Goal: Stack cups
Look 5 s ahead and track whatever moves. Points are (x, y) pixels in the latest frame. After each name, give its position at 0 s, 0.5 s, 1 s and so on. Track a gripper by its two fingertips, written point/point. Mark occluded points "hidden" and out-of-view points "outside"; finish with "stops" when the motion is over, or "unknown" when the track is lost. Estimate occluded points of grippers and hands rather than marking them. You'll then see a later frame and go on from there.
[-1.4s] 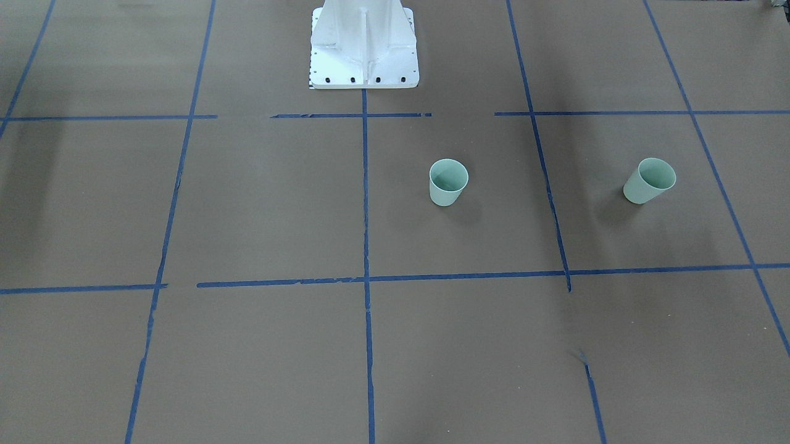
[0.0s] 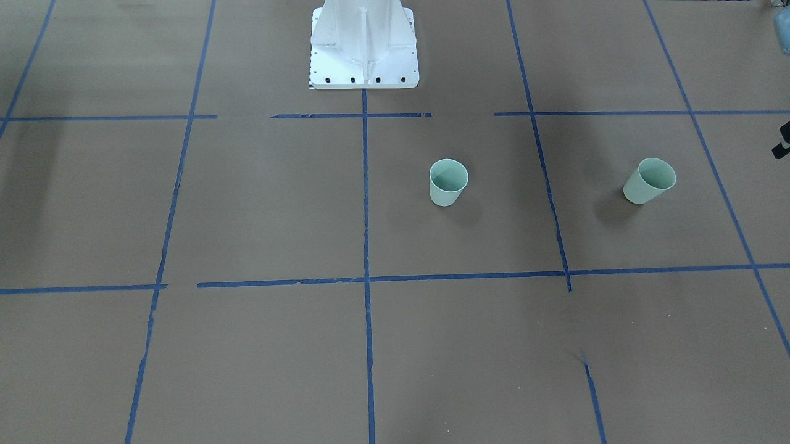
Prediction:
mint green cup: (649, 180) (649, 180) (649, 180) (648, 181) (647, 181) (595, 180) (536, 179) (501, 175) (477, 169) (453, 163) (450, 175)
robot's left gripper: outside/(773, 156) (747, 175)/(705, 176) (704, 177)/(665, 180) (691, 177)/(653, 180) (667, 180)/(660, 180) (654, 172)/(652, 172) (571, 175)/(569, 175) (489, 164)/(488, 165) (475, 158)/(474, 159) (469, 154)/(468, 155) (480, 146)/(455, 157)

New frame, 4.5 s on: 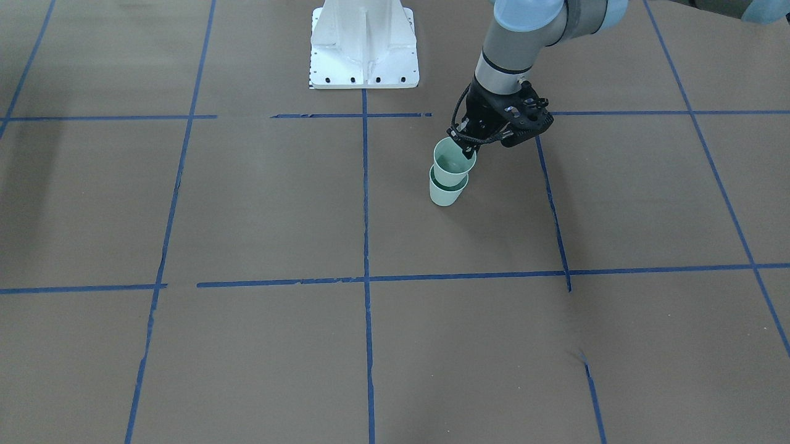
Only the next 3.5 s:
robot's left gripper: (469, 154)/(468, 155) (481, 145)/(455, 156) (535, 143)/(493, 148) (680, 162)/(632, 157) outside outside outside outside

